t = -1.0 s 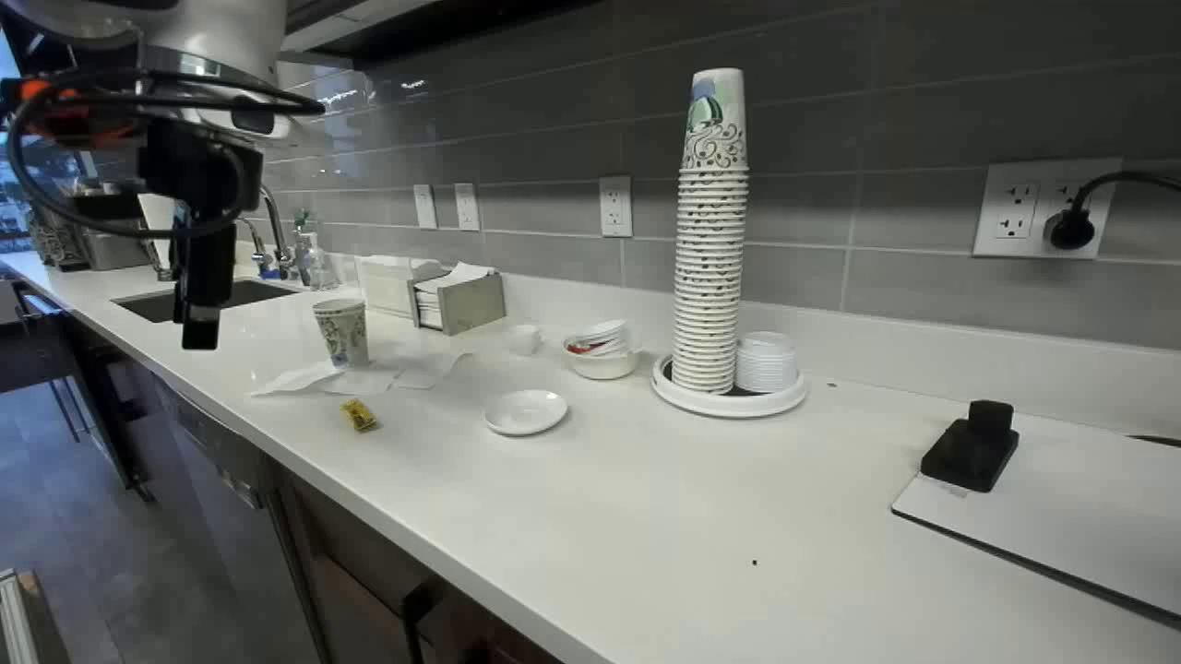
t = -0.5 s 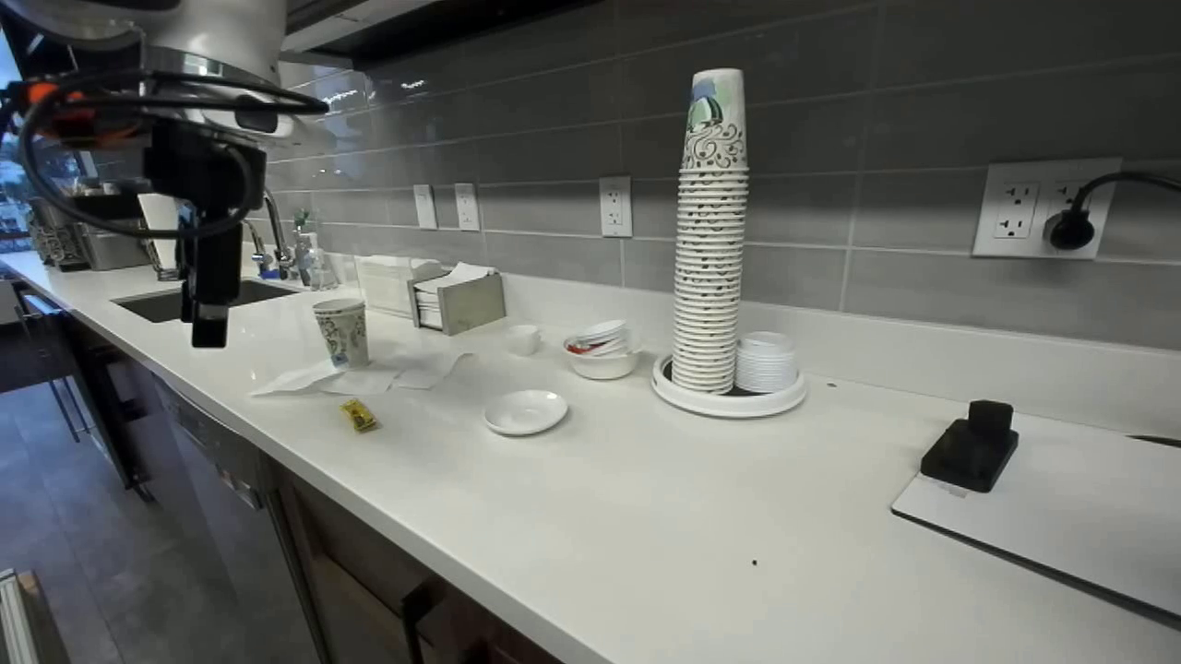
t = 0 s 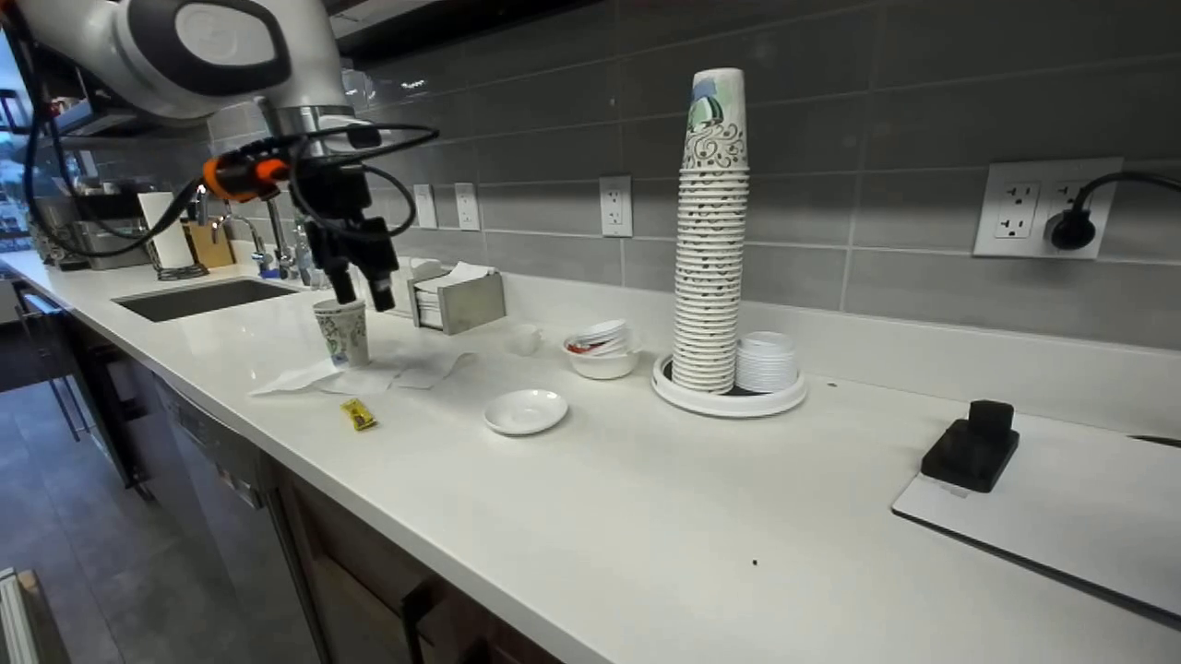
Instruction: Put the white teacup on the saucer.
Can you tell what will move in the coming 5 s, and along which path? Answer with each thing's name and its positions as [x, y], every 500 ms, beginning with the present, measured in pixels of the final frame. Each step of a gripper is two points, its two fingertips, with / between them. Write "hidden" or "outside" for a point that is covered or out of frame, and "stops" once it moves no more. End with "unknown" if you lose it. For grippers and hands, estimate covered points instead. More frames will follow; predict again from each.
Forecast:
white teacup: [524, 339] [524, 339] [524, 339] [524, 339] [524, 339] [524, 339] [525, 337] [522, 327] [512, 311] [502, 321] [502, 357]
gripper: [381, 310]/[347, 304] [460, 301]/[425, 293] [463, 314]/[442, 301] [487, 320]/[474, 302] [509, 333]/[498, 319] [526, 342]/[517, 330] [528, 350]/[526, 346] [527, 331]/[526, 330] [524, 303]/[523, 302] [500, 345]/[500, 342] [503, 360]/[502, 357]

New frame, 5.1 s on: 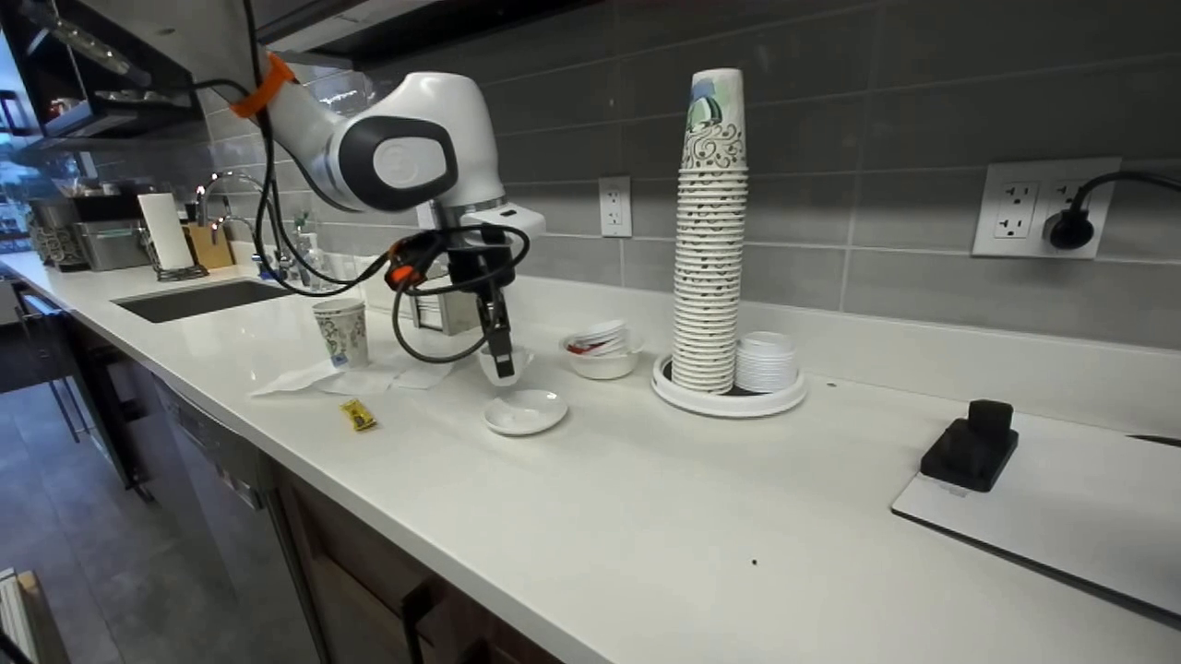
white teacup: [504, 367] [528, 391] [536, 394] [541, 398] [538, 398] [533, 398] stops
gripper: [507, 375]/[506, 372] [529, 405]/[528, 402] [536, 404]/[535, 400] [545, 408]/[544, 405] [539, 409]/[538, 406] [534, 408]/[533, 405] [527, 410]/[526, 407] [522, 411]/[521, 408] [521, 411]/[520, 408] [523, 410]/[522, 407] [534, 416]/[530, 401]

